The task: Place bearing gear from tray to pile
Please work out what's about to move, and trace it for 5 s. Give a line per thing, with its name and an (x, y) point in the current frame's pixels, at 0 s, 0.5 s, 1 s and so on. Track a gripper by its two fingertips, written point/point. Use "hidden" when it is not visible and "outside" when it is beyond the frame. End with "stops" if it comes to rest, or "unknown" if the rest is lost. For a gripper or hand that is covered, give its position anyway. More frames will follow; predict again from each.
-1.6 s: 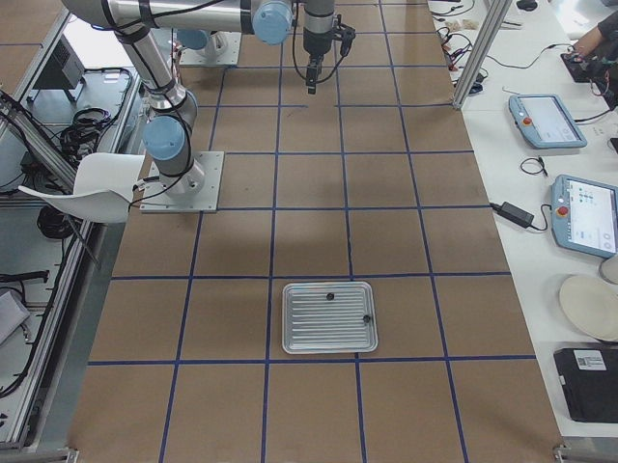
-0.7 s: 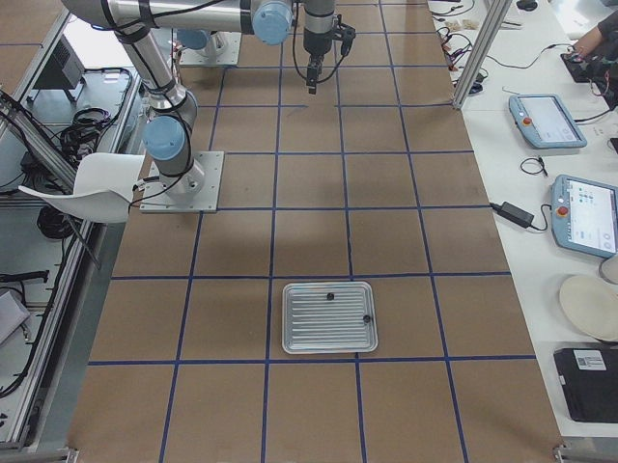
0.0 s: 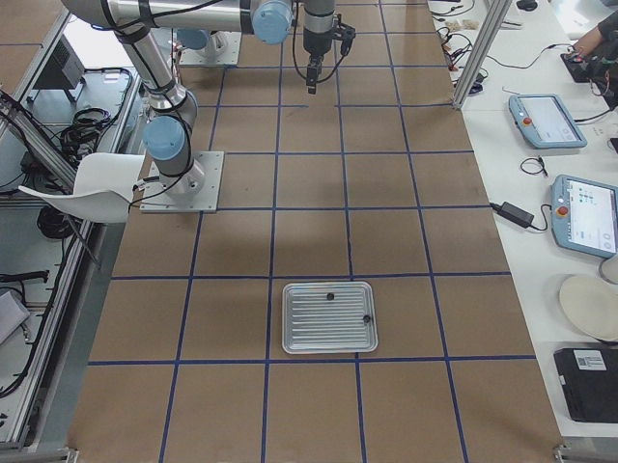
robot's right gripper: (317, 74)/(312, 93) (317, 76)/(312, 94) (319, 79)/(314, 98) (325, 107)/(323, 129) (328, 152)/(329, 177) (331, 213)/(335, 241) (335, 255)/(340, 283) (335, 276)/(339, 300) (332, 284)/(334, 304) (330, 289)/(332, 305) (329, 292)/(330, 305)

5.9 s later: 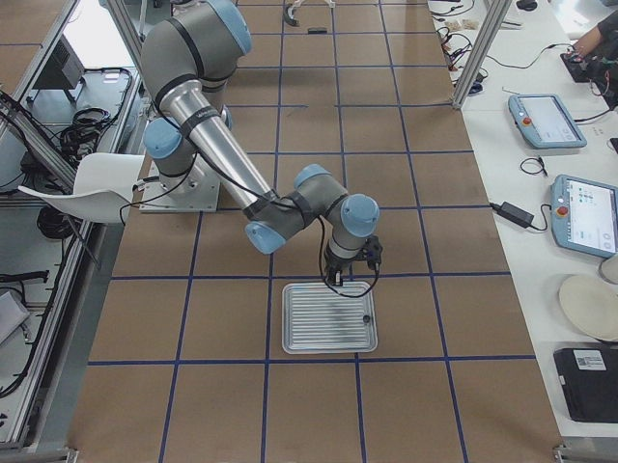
small black bearing gear: (333, 283) (337, 212) (340, 141) (336, 106) (324, 103) (317, 100) hidden hidden hidden hidden (318, 101)
robot's left gripper: outside outside outside outside/(317, 3) (315, 9)/(315, 21) (312, 21)/(312, 33) (307, 33)/(308, 46) (300, 49)/(299, 62) (301, 68)/(297, 80) (313, 81)/(310, 94) (314, 88)/(310, 101)
robot's right gripper: (329, 272)/(330, 279) (345, 194)/(345, 200) (347, 123)/(345, 128) (340, 94)/(338, 98) (322, 93)/(320, 97) (318, 95)/(315, 102) (337, 91)/(332, 108) (347, 122)/(344, 143) (342, 179)/(345, 204) (343, 240)/(351, 267) (357, 283)/(368, 308)

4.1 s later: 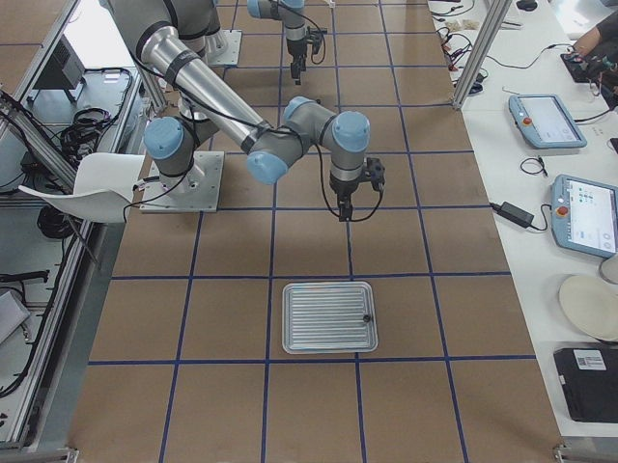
small black bearing gear: hidden hidden (318, 101) (318, 101) (318, 101) (321, 97) (326, 90) (332, 60) (336, 39) hidden hidden
small black bearing gear: (367, 318) (367, 318) (367, 318) (367, 318) (367, 318) (367, 318) (367, 318) (367, 301) (365, 262) (357, 182) (340, 128)
robot's left gripper: (303, 72)/(298, 85) (314, 83)/(311, 96) (313, 89)/(310, 102) (319, 93)/(316, 105) (319, 98)/(315, 108) (319, 100)/(317, 105) (328, 88)/(327, 91) (338, 64)/(338, 68) (334, 26)/(334, 29) (324, 12)/(324, 15) (323, 12)/(322, 17)
robot's right gripper: (339, 193)/(343, 219) (348, 253)/(357, 280) (357, 289)/(368, 314) (360, 303)/(367, 321) (363, 308)/(370, 325) (363, 310)/(368, 325) (363, 315)/(366, 322) (361, 312)/(364, 319) (360, 255)/(362, 262) (357, 173)/(357, 179) (341, 109)/(340, 114)

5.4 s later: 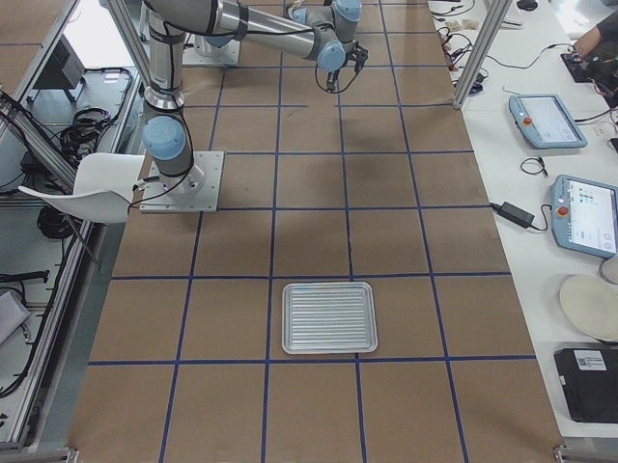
small black bearing gear: (328, 90) (325, 94) (321, 98) (320, 99) (320, 99) hidden hidden (328, 91) hidden hidden hidden
robot's left gripper: (327, 7)/(323, 19) (333, 19)/(331, 30) (334, 40)/(335, 52) (328, 62)/(331, 73) (321, 84)/(324, 96) (318, 93)/(319, 105) (318, 97)/(319, 105) (323, 96)/(323, 99) (337, 63)/(337, 67) (335, 28)/(335, 32) (330, 12)/(329, 15)
robot's right gripper: (331, 86)/(329, 90) (318, 92)/(317, 96) (324, 88)/(321, 98) (345, 77)/(340, 96) (330, 79)/(327, 99) (317, 76)/(314, 95) (316, 77)/(314, 96) (317, 78)/(314, 96) (316, 78)/(313, 97) (314, 75)/(311, 94) (314, 73)/(312, 92)

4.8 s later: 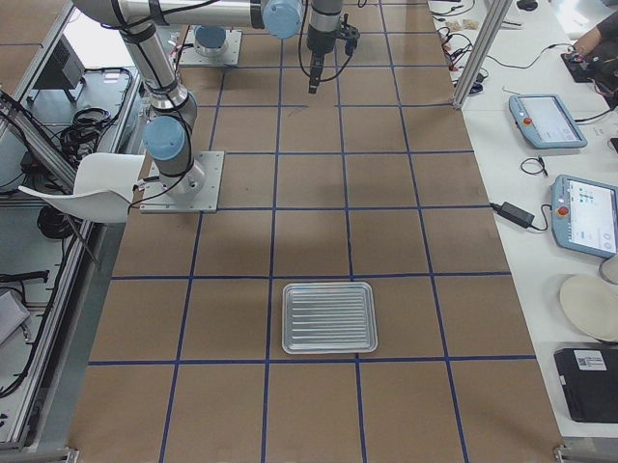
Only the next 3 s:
robot's left gripper: (333, 16)/(332, 19) (325, 14)/(324, 17) (324, 12)/(321, 18) outside/(326, 5) outside outside outside

